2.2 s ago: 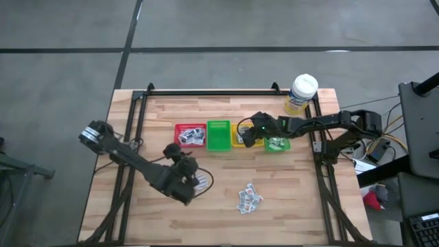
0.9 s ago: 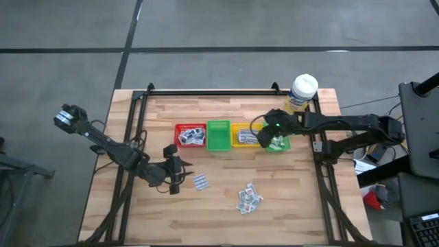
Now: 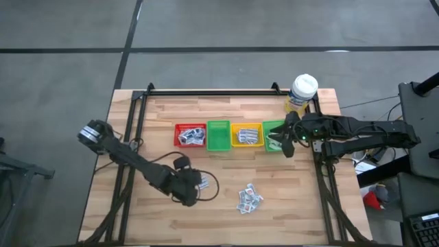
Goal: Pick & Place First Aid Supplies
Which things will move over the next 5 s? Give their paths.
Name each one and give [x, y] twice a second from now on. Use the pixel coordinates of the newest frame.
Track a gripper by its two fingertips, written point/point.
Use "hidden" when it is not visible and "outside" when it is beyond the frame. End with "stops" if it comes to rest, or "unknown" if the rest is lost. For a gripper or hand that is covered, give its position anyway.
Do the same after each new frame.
striped white packet strip: [201, 182] hidden hidden hidden hidden hidden hidden hidden [230, 152] [231, 149] [231, 148]
robot's left gripper: [196, 176]/[197, 182] [201, 177]/[202, 183] [201, 175]/[202, 181] [199, 172]/[201, 177] [197, 175]/[199, 180] [199, 179]/[199, 179] [206, 171]/[206, 171] [224, 155]/[224, 155] [230, 145]/[230, 145] stops
robot's right gripper: [268, 136]/[270, 132] [269, 137]/[270, 133] [271, 138]/[272, 135] [270, 138]/[270, 136] [270, 138]/[270, 135] [270, 138]/[270, 135] [269, 139]/[270, 136] [261, 143]/[261, 141] [247, 146]/[248, 141] [237, 149]/[238, 140] [230, 150]/[232, 141]

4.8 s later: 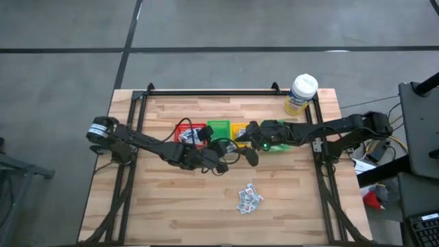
striped white packet strip: [231, 148] [232, 148] [232, 148] [237, 142] [243, 136] [247, 131] [248, 134] stops
robot's left gripper: [228, 142]/[228, 142] [229, 143]/[229, 143] [229, 143]/[229, 143] [228, 138]/[229, 142] [210, 135]/[214, 141] [202, 145]/[206, 152] [196, 147]/[199, 153] stops
robot's right gripper: [233, 150]/[235, 141] [230, 149]/[232, 141] [231, 146]/[232, 145] [234, 145]/[234, 145] [239, 127]/[239, 127] [245, 126]/[245, 126] [245, 131]/[245, 131] [244, 131]/[245, 131] [247, 134]/[251, 132] [253, 143]/[257, 140] [258, 176]/[260, 171]

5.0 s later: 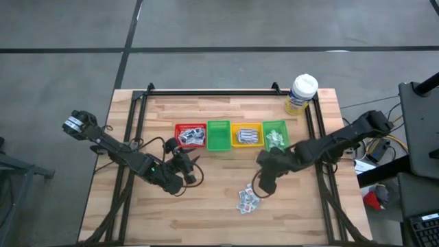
robot's right gripper: [258, 176]/[260, 171] [257, 180]/[259, 175] [252, 186]/[254, 181] [251, 187]/[254, 182] [251, 185]/[253, 182] [251, 182]/[251, 182] [250, 176]/[250, 176] [246, 173]/[246, 173] [248, 175]/[248, 175] [234, 167]/[234, 167] [228, 146]/[228, 146]

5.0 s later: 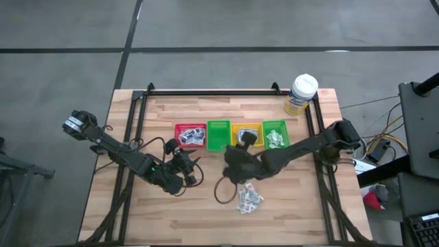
robot's left gripper: [196, 150]/[200, 157] [193, 147]/[196, 153] [185, 144]/[188, 150] [185, 146]/[187, 153] stops
robot's right gripper: [228, 146]/[228, 146] [223, 125]/[223, 125] [219, 122]/[219, 122] [215, 120]/[215, 120] [221, 126]/[221, 126] [221, 132]/[221, 132] [222, 134]/[222, 134] [222, 136]/[222, 136] [222, 137]/[222, 136] [219, 147]/[221, 143] [236, 182]/[237, 178]

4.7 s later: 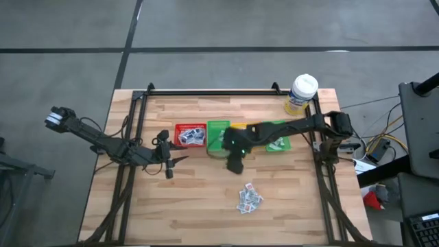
robot's right gripper: [226, 162]/[227, 158] [243, 188]/[244, 184] [248, 187]/[249, 182] [252, 186]/[251, 181] [249, 186]/[246, 180] [249, 185]/[247, 179] [251, 178]/[250, 173] [251, 178]/[249, 173] [251, 185]/[250, 179] [246, 185]/[249, 180] [247, 184]/[250, 179]

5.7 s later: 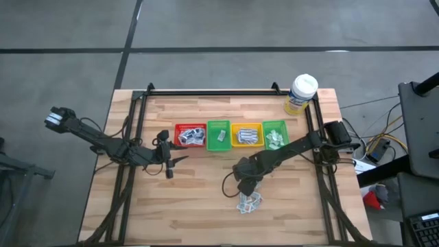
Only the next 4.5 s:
small white sachet: [255, 186] hidden hidden hidden hidden [233, 182] [220, 148] hidden hidden hidden
robot's right gripper: [251, 183]/[254, 179] [251, 179]/[252, 177] [251, 177]/[251, 177] [242, 178]/[242, 178] [240, 204]/[240, 204] [228, 192]/[228, 192] [221, 137]/[221, 137] [213, 122]/[214, 122] [218, 129]/[218, 129] [221, 132]/[221, 132]

